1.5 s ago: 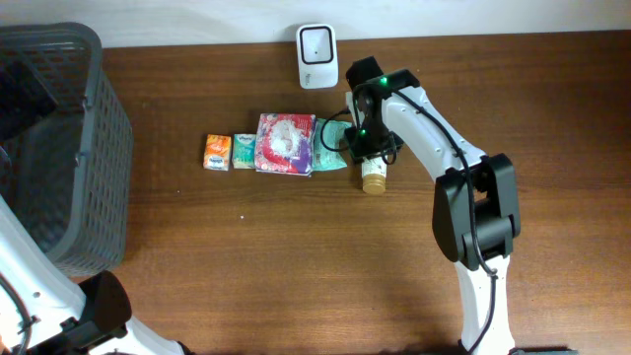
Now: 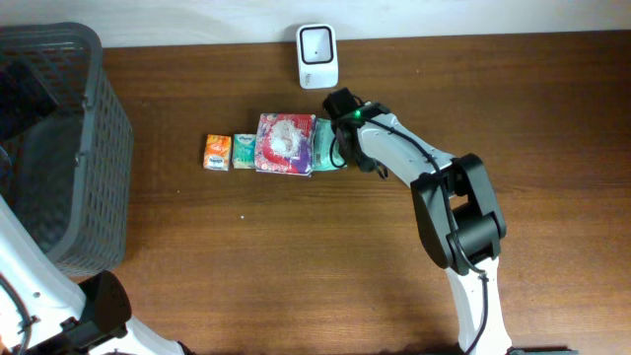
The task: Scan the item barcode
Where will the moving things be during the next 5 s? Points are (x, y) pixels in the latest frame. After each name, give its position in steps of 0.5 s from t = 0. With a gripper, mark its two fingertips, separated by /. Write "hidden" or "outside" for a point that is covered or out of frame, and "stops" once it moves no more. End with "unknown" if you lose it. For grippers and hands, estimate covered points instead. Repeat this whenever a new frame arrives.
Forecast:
white tube with gold cap: hidden hidden hidden (404, 169) (394, 154) (385, 147) (368, 142) (330, 113) (301, 86) (299, 77) (299, 78)
right gripper: (363, 166)/(383, 163) (371, 156)/(394, 153) (380, 146)/(405, 144) (388, 136)/(416, 134) (382, 137)/(405, 135) (375, 142)/(392, 139) (358, 138)/(367, 136) (319, 109)/(328, 111) (290, 84)/(299, 87) (287, 77)/(296, 80) (287, 78)/(296, 81)

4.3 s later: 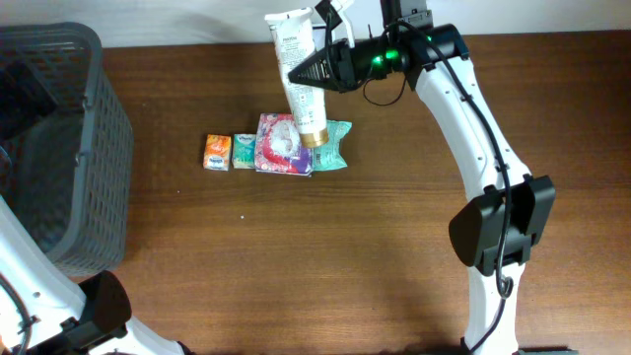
white tube with gold cap: (300, 77) (299, 78) (299, 79) (300, 84) (321, 106) (406, 149) (411, 167) (407, 170) (407, 170) (371, 115) (325, 46)
right gripper: (288, 76)/(297, 79) (287, 78)/(296, 81) (287, 79)/(296, 82) (289, 82)/(297, 85) (308, 98)/(318, 99) (394, 144)/(412, 143) (397, 160)/(423, 158) (388, 163)/(423, 159) (394, 162)/(421, 161) (361, 112)/(382, 112) (316, 50)/(335, 50)

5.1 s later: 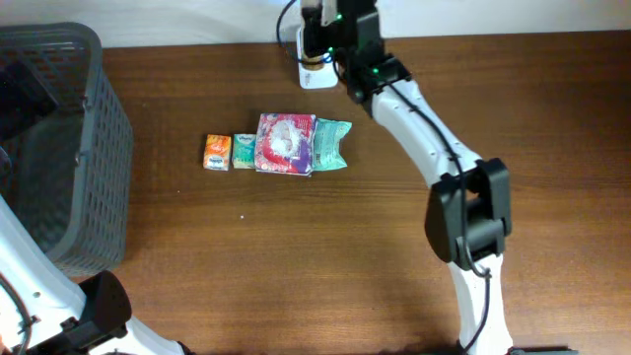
white tube with gold cap: (315, 33) (332, 40) (338, 45) (438, 43) (624, 160) (619, 171) stops
teal wipes packet: (330, 144) (330, 144) (330, 144) (330, 144) (330, 144) (330, 144) (330, 144) (329, 145) (328, 145) (339, 107) (313, 105)
right gripper: (308, 37)/(325, 37) (317, 41)/(335, 51) (324, 42)/(336, 55) (422, 39)/(434, 57) (621, 140)/(629, 163) outside outside outside (321, 142)/(330, 142) (335, 104)/(343, 106) (308, 102)/(315, 105)

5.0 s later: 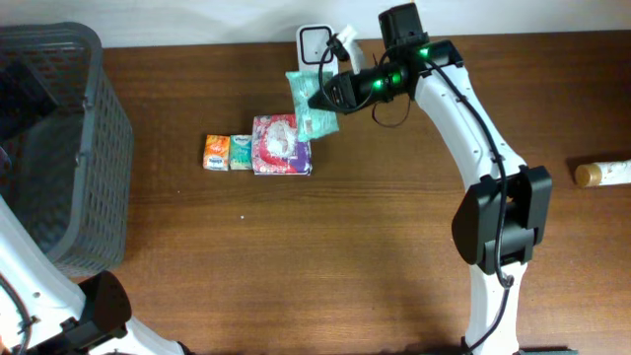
teal wipes packet: (313, 105) (321, 136) (325, 144) (333, 145) (363, 147) (435, 170) (398, 177) (374, 128) (350, 78) (326, 28) (318, 52)
right gripper: (308, 102)/(315, 105) (317, 132)/(324, 132) (320, 140)/(328, 138) (328, 141)/(336, 139) (358, 142)/(367, 140) (419, 166)/(430, 164) (381, 181)/(389, 177) (362, 133)/(370, 129) (344, 85)/(351, 82) (326, 37)/(331, 35) (317, 61)/(324, 56)

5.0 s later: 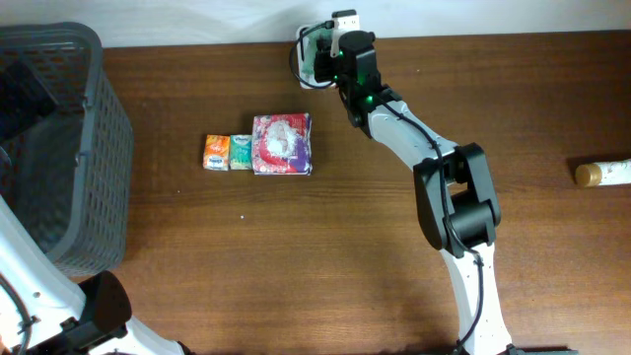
teal wipes packet: (318, 52) (320, 41) (414, 76) (508, 110) (601, 144) stops
red and purple square pack: (282, 144) (282, 144) (282, 144) (282, 144) (282, 144) (296, 145) (311, 145) (326, 146) (385, 150) (362, 159) (362, 159)
right gripper: (317, 61)/(324, 56) (317, 51)/(324, 47) (409, 80)/(418, 78) (502, 108)/(512, 108) (595, 137)/(606, 139) (512, 139)/(525, 141) (424, 143)/(436, 144) (336, 148)/(347, 146) (372, 162)/(382, 157) (312, 177)/(338, 173) (355, 163)/(373, 170)

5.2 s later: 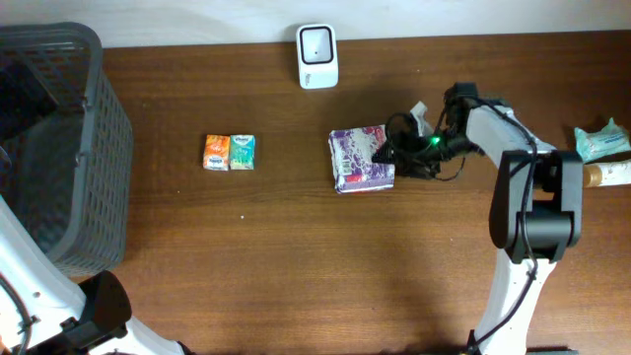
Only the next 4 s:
red and purple square pack: (362, 159) (352, 140) (343, 121) (371, 139) (400, 157) (422, 184) (394, 184) (372, 181) (361, 174)
right gripper: (373, 158)/(386, 169) (366, 143)/(377, 150) (359, 128)/(368, 132) (381, 144)/(390, 147) (403, 160)/(413, 163) (420, 176)/(429, 173) (409, 161)/(416, 149) (389, 167)/(399, 164) (369, 171)/(384, 177)

